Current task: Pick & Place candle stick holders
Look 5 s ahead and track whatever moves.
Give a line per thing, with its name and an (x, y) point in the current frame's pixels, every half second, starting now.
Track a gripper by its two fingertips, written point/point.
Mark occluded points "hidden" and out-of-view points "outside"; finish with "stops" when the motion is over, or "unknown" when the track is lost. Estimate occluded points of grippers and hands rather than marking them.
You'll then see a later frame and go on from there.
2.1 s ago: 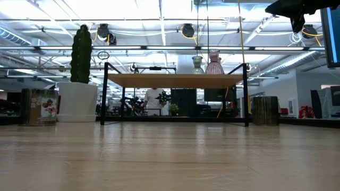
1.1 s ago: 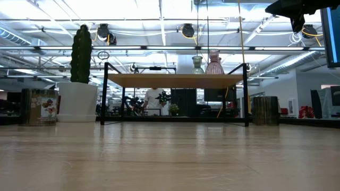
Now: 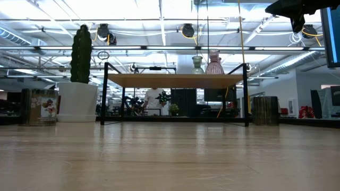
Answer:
ribbed metallic candle holder with orange tag: hidden hidden hidden hidden (0, 100) (36, 93) (71, 85) (73, 93) (69, 98) (65, 103) (65, 103)
robot's left gripper: outside outside outside outside outside (32, 79)/(33, 78) (79, 55)/(80, 54) (82, 79)/(83, 78) (76, 78)/(77, 78) (71, 79)/(72, 79) (67, 85)/(68, 85)

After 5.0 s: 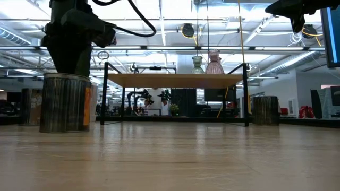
robot's left gripper: (67, 85)/(68, 85) (73, 85)/(74, 85) (71, 85)/(72, 85) (69, 85)/(71, 84) (68, 86)/(70, 86) (71, 89)/(74, 88) (70, 87)/(73, 86) (69, 82)/(73, 80) (74, 76)/(78, 74) (89, 77)/(93, 75) (90, 80)/(94, 78)

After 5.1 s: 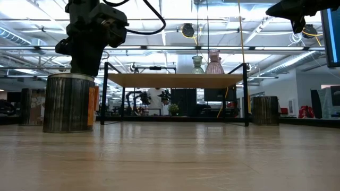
ribbed metallic candle holder with orange tag: (69, 103) (72, 104) (76, 104) stops
robot's left gripper: (91, 80)/(95, 78) (90, 90)/(94, 88) (88, 70)/(92, 68) (69, 72)/(74, 70) (62, 87)/(67, 85) (77, 76)/(82, 73) (87, 81)/(92, 79) (87, 90)/(92, 88) (98, 73)/(103, 70) (80, 61)/(84, 57) (79, 59)/(81, 55)

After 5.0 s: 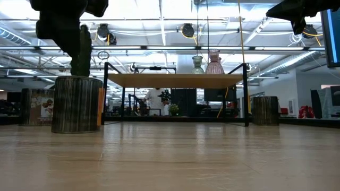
ribbed metallic candle holder with orange tag: (77, 105) (77, 105) (77, 105) (78, 105) (78, 105) (80, 105) (90, 106) (92, 106) (90, 105) (92, 101) (95, 95)
robot's left gripper: (79, 59)/(81, 55) (80, 59)/(82, 55) (82, 65)/(84, 54) (84, 69)/(81, 62) (77, 82)/(71, 80) (76, 86)/(71, 87) (81, 99)/(78, 103) (83, 100)/(83, 100) (86, 95)/(86, 95) (94, 85)/(94, 85) (98, 82)/(98, 82)

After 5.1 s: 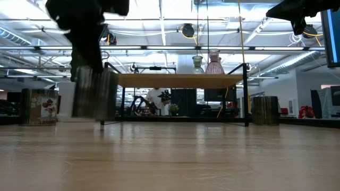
ribbed metallic candle holder with orange tag: (95, 93) (121, 61) (143, 39) (140, 51) (140, 61) (141, 67) (140, 68) stops
robot's left gripper: (102, 74)/(102, 74) (133, 32)/(133, 32) (149, 23)/(149, 23) (146, 38)/(146, 38) (147, 46)/(147, 46) (149, 58)/(149, 58) stops

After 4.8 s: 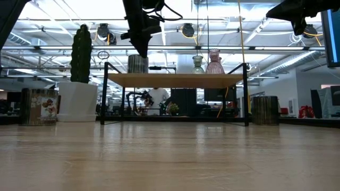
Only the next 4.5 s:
robot's left gripper: (146, 57)/(146, 57) (147, 57)/(147, 57) (147, 56)/(151, 56) (146, 54)/(151, 54) (144, 38)/(150, 36) (140, 19)/(145, 15) (109, 16)/(114, 11) (105, 10)/(112, 3) (97, 10)/(104, 4) (63, 51)/(70, 52)

